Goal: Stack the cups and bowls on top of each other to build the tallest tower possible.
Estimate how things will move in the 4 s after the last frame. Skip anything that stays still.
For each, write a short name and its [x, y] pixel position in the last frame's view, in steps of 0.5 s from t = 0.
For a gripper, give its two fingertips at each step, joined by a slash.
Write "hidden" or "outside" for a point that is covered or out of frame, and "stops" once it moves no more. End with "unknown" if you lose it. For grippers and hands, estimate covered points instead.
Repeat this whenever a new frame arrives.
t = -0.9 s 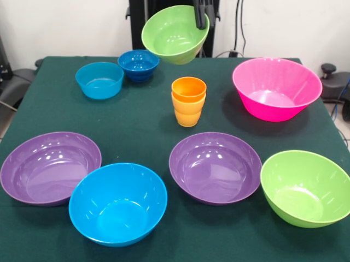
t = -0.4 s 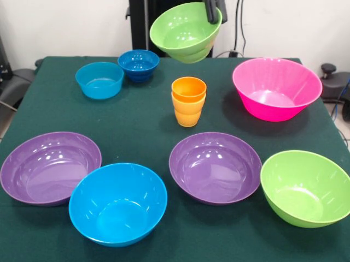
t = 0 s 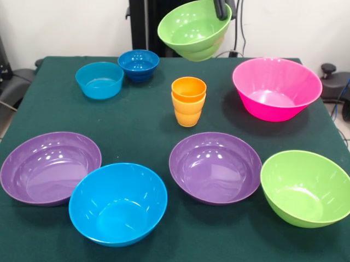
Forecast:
small green bowl: [195, 29] [202, 35] [205, 46] [205, 51] [197, 61] [192, 66] [185, 68] [184, 71] [173, 71]
gripper: [232, 16]/[232, 16] [237, 22]/[237, 22] [240, 32]/[240, 32] [238, 38]/[238, 38] [223, 49]/[223, 49] [226, 53]/[226, 53] [216, 55]/[216, 55] [214, 58]/[214, 58] [203, 59]/[203, 59]

